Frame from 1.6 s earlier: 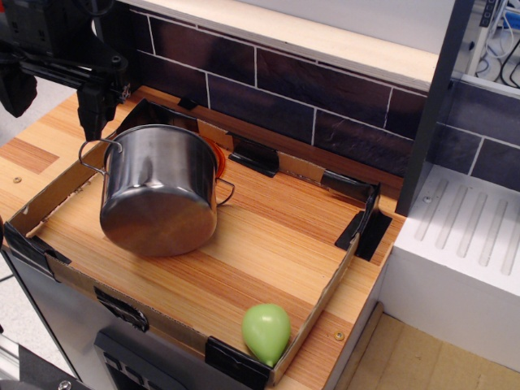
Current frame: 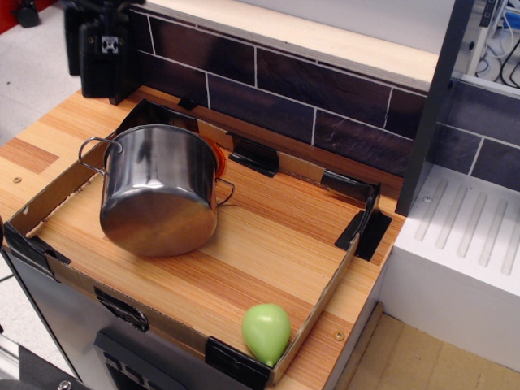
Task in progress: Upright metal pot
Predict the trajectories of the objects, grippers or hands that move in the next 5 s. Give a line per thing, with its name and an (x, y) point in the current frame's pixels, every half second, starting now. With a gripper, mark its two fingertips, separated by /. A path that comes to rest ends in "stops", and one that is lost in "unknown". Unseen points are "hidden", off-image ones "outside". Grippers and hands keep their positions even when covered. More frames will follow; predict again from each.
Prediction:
metal pot: (160, 189) (160, 189) (160, 189) (171, 184) (189, 176) (185, 175) (177, 173) (172, 170) (187, 193) (197, 204) (201, 202)
black robot gripper: (98, 96)/(76, 75) (119, 122)/(126, 91) (127, 140)/(141, 107) (128, 154)/(142, 120) (128, 171)/(143, 136) (118, 181)/(135, 154) (113, 202)/(133, 173) (118, 235)/(138, 194) (131, 259)/(150, 211) (138, 233)/(156, 191) (143, 177)/(158, 142)

